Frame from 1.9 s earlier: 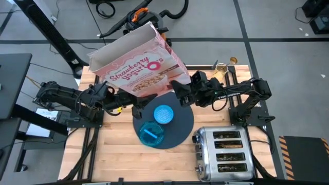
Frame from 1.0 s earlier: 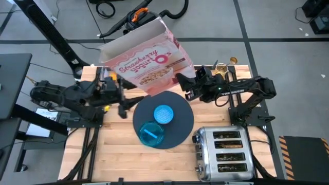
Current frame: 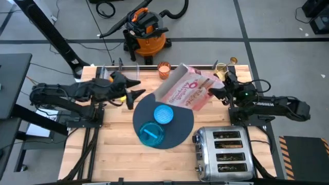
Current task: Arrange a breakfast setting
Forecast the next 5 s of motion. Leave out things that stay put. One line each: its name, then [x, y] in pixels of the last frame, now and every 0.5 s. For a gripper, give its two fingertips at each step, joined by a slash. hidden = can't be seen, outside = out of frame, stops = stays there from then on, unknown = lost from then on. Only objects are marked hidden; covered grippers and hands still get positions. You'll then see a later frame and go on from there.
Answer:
pink cereal box: [188, 87] [190, 95] [194, 92] [191, 92] [188, 96] [188, 96] [188, 97] [187, 97] [185, 100] [184, 100] [182, 101]
robot's left gripper: [142, 83]/[146, 90] [146, 95]/[149, 103] [150, 101]/[154, 108] [150, 102]/[153, 110] [147, 104]/[150, 111] [145, 105]/[148, 112] stops
robot's right gripper: [209, 87]/[205, 82] [209, 91]/[206, 86] [212, 87]/[209, 82] [208, 87]/[206, 83] [204, 89]/[201, 85] [202, 89]/[200, 85] [202, 89]/[201, 84] [202, 92]/[200, 87] [199, 95]/[198, 89] [197, 96]/[195, 89] [196, 95]/[194, 89]

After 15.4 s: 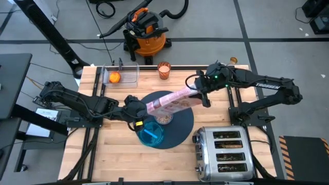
pink cereal box: [175, 101] [177, 102] [180, 101] [180, 99] [180, 99] [182, 103] [185, 105] [187, 105] [191, 101] [194, 93] [197, 79]
robot's left gripper: [146, 109]/[149, 116] [146, 109]/[149, 116] [146, 109]/[149, 116] [146, 109]/[150, 116] [145, 107]/[148, 115] [144, 101]/[146, 109] [143, 96]/[146, 103] [144, 96]/[146, 102] [145, 92]/[147, 99] [144, 86]/[145, 94] [153, 80]/[155, 91]
robot's right gripper: [188, 98]/[187, 90] [192, 98]/[190, 91] [194, 98]/[192, 91] [194, 96]/[193, 88] [194, 96]/[193, 88] [196, 100]/[195, 93] [198, 102]/[197, 95] [201, 102]/[201, 95] [206, 100]/[206, 93] [215, 95]/[214, 88] [237, 79]/[234, 71]

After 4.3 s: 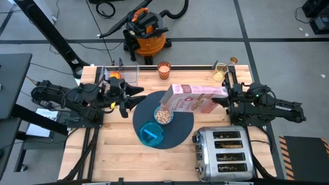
pink cereal box: [193, 98] [196, 85] [199, 71] [191, 64] [178, 66] [176, 65] [170, 75] [154, 105] [129, 134] [104, 163] [108, 162]
robot's left gripper: [145, 89]/[146, 96] [140, 77]/[140, 87] [173, 82]/[175, 92] [182, 84]/[184, 94] [180, 82]/[181, 89] [176, 82]/[176, 84] [165, 87]/[165, 88] [141, 115]/[140, 115] [103, 154]/[103, 154] [105, 154]/[105, 155] [109, 153]/[108, 153]
robot's right gripper: [211, 98]/[210, 91] [230, 85]/[227, 78] [231, 76]/[227, 69] [212, 75]/[209, 70] [199, 75]/[197, 68] [204, 79]/[200, 67] [215, 79]/[213, 65] [195, 83]/[195, 67] [153, 81]/[163, 65] [142, 78]/[156, 66] [145, 84]/[159, 74]

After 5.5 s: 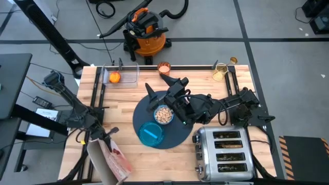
pink cereal box: [109, 162] [115, 164] [117, 164] [117, 166] [116, 167] [115, 168] stops
robot's left gripper: [111, 153]/[111, 153] [115, 155]/[115, 155] [117, 153]/[114, 156] [117, 154]/[108, 159] [115, 155]/[106, 160] [109, 154]/[100, 159] [108, 150]/[99, 156] [109, 147]/[101, 153] [101, 140]/[91, 146] [104, 130]/[96, 139] [149, 115]/[147, 123]
robot's right gripper: [145, 83]/[160, 73] [144, 81]/[159, 72] [144, 83]/[158, 73] [144, 83]/[159, 73] [144, 84]/[158, 73] [144, 86]/[158, 75] [144, 87]/[158, 76] [144, 86]/[159, 76] [144, 88]/[158, 77] [147, 101]/[160, 87] [189, 120]/[195, 107]

